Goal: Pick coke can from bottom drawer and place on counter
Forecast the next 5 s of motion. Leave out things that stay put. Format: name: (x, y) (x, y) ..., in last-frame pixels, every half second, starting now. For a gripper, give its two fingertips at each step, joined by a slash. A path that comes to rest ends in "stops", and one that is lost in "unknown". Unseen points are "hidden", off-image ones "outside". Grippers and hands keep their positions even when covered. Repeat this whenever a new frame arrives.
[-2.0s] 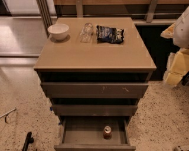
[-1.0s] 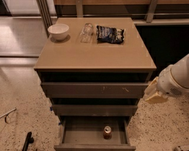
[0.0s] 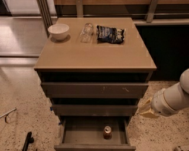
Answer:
yellow-fingered robot gripper: (138, 111)/(139, 114) (138, 115)/(139, 117) (134, 117)/(135, 119) (133, 119)/(134, 122) (132, 122)/(133, 125) (129, 126)/(129, 129) (125, 130)/(125, 133) (122, 132)/(122, 135) (121, 133)/(121, 136) (118, 132)/(118, 134) (116, 131)/(116, 134)

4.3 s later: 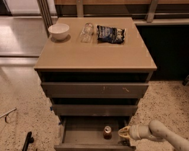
red coke can: (107, 132) (107, 132) (107, 132) (107, 132) (107, 132) (107, 132) (107, 133) (106, 134) (107, 134) (108, 133) (112, 127)
yellow-fingered robot gripper: (118, 132)/(118, 134) (116, 131)/(116, 134) (114, 129)/(114, 136) (111, 126)/(111, 141) (110, 125)/(110, 142) (108, 125)/(108, 141) (106, 126)/(106, 139) (104, 127)/(104, 137) (105, 127)/(105, 138) (106, 125)/(106, 136) (110, 120)/(110, 131)

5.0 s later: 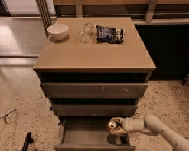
red coke can: (112, 127) (111, 129) (111, 127) (111, 122) (111, 116) (112, 113) (116, 101) (119, 90) (120, 79) (120, 66) (117, 61)
yellow-fingered robot gripper: (110, 120)/(110, 131) (109, 121)/(109, 133) (109, 119)/(109, 131) (109, 114)/(109, 126) (109, 106)/(108, 120) (110, 104)/(109, 118) (113, 90)/(113, 105) (117, 77)/(117, 94) (118, 65)/(117, 82) (118, 52)/(117, 69) (115, 47)/(114, 63)

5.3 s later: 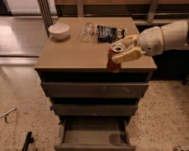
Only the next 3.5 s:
red coke can: (115, 57) (113, 50) (111, 47) (111, 48) stops
yellow-fingered robot gripper: (113, 44)/(113, 59) (110, 38)/(109, 51) (109, 35)/(107, 47) (109, 37)/(107, 47) (108, 37)/(107, 48) (108, 37)/(107, 48) (109, 37)/(107, 48) (115, 34)/(110, 54)

